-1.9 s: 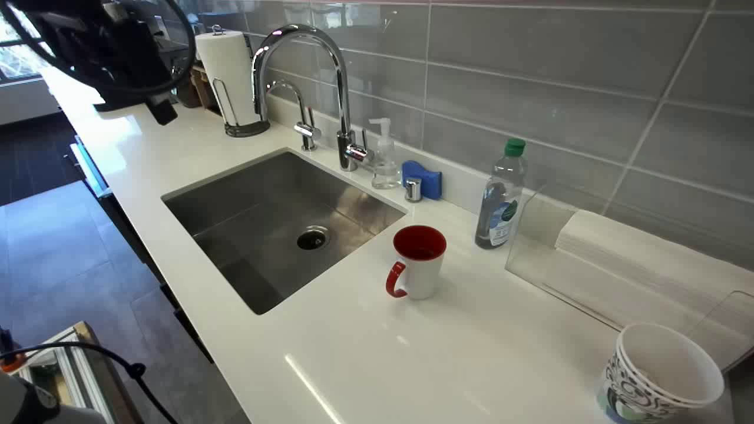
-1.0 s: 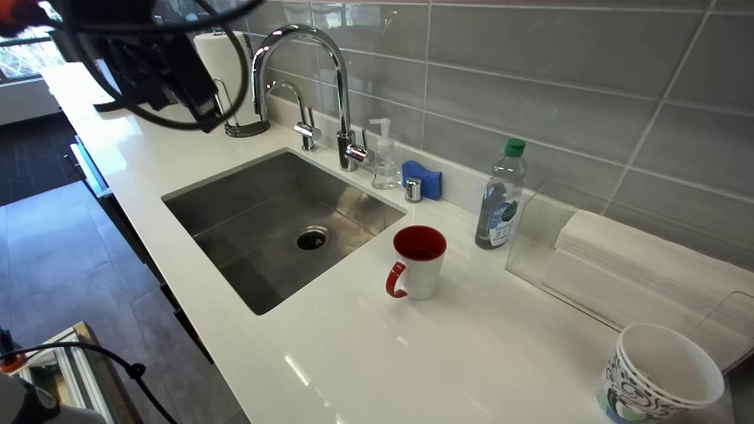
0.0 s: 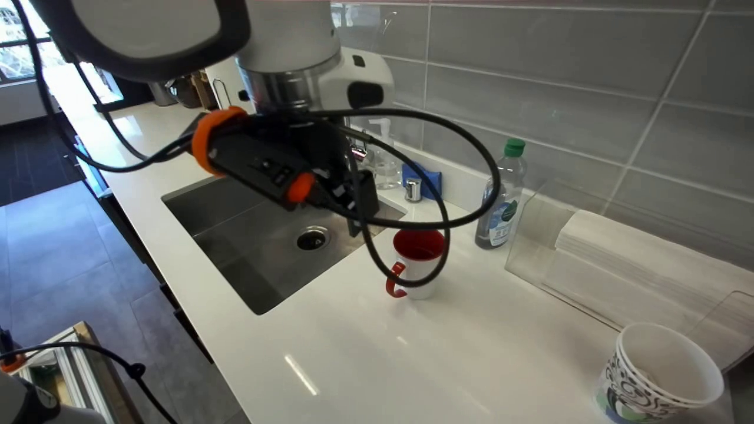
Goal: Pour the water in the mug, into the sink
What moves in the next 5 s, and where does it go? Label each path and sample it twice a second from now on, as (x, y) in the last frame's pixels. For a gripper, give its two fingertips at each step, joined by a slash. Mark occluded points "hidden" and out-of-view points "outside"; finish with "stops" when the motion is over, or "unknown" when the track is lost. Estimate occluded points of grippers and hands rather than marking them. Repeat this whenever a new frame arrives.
gripper: (357, 233)/(310, 208) (401, 272)/(351, 246) (400, 271)/(351, 245) (400, 292)/(355, 266) (413, 308)/(369, 281) (413, 305)/(378, 283) (404, 297)/(385, 285) (399, 297)/(387, 290) (399, 296)/(387, 289) stops

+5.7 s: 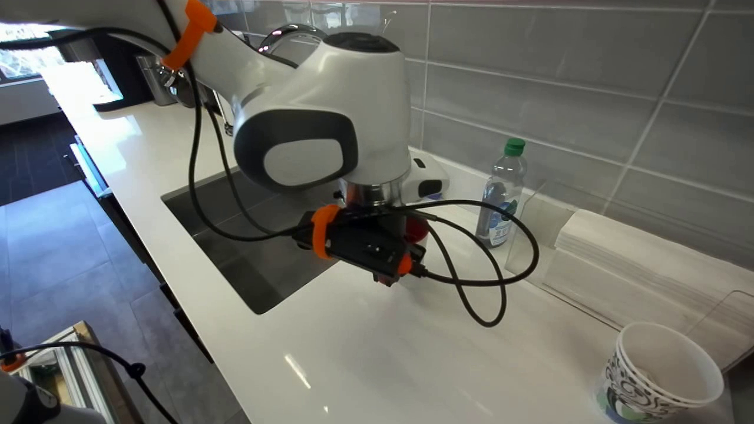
white mug with red handle: (401, 246) (374, 232) (358, 217) (359, 206) (359, 201) (352, 202) (343, 204) (338, 204) (338, 197) (338, 192) (337, 189)
gripper: (390, 283)/(381, 280) (368, 272)/(358, 270) (359, 247)/(349, 249) (363, 228)/(354, 231) (363, 225)/(354, 228) (361, 227)/(352, 230) (344, 225)/(336, 228) (339, 217)/(331, 221) (336, 206)/(328, 212) (334, 196)/(327, 203) (332, 191)/(326, 199)

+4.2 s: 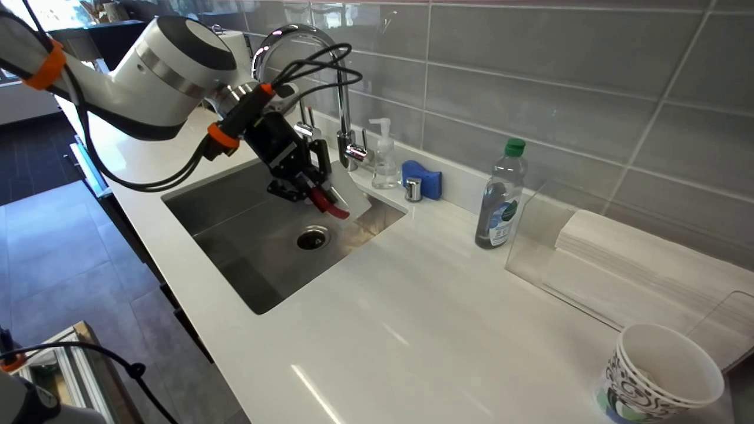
white mug with red handle: (338, 194) (338, 190) (337, 188) (336, 187) (334, 185) (333, 179) (331, 172) (330, 164) (330, 164) (330, 166) (330, 171)
gripper: (335, 202)/(328, 208) (334, 193)/(327, 201) (329, 190)/(324, 198) (329, 185)/(324, 194) (326, 179)/(323, 188) (322, 172)/(320, 182) (315, 165)/(314, 176) (311, 157)/(311, 167) (311, 156)/(311, 167) (311, 156)/(312, 167) (316, 167)/(315, 177)

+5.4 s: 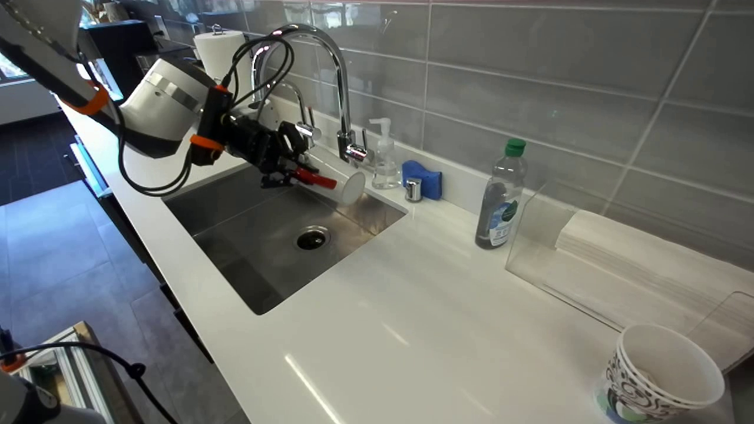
white mug with red handle: (330, 177) (335, 172) (356, 182) (376, 197) (379, 207) (380, 214) (382, 220) (400, 229) (417, 231) (420, 232) (423, 233)
gripper: (315, 171)/(312, 180) (322, 172)/(317, 180) (345, 195)/(337, 200) (366, 222)/(357, 223) (368, 240)/(359, 238) (367, 244)/(357, 243) (369, 252)/(360, 249) (385, 260)/(376, 255) (402, 265)/(393, 260) (410, 264)/(401, 260) (410, 264)/(402, 260)

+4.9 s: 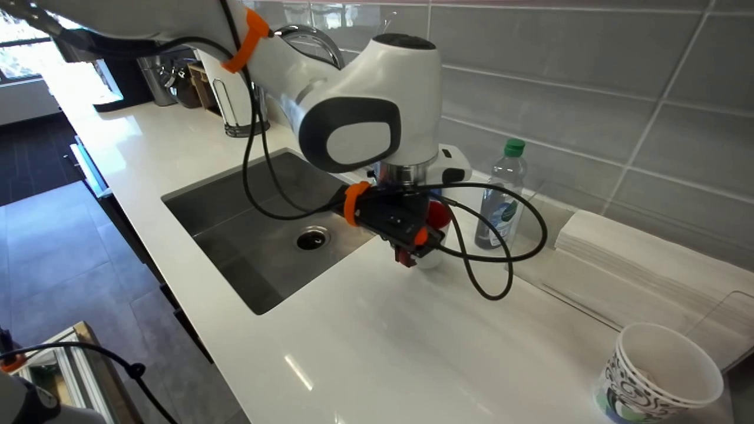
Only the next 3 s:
gripper: (410, 264)/(402, 260) (409, 265)/(401, 260) (410, 266)/(401, 262) (422, 265)/(392, 251) (402, 247)/(365, 222) (364, 225)/(334, 200) (346, 216)/(315, 195)

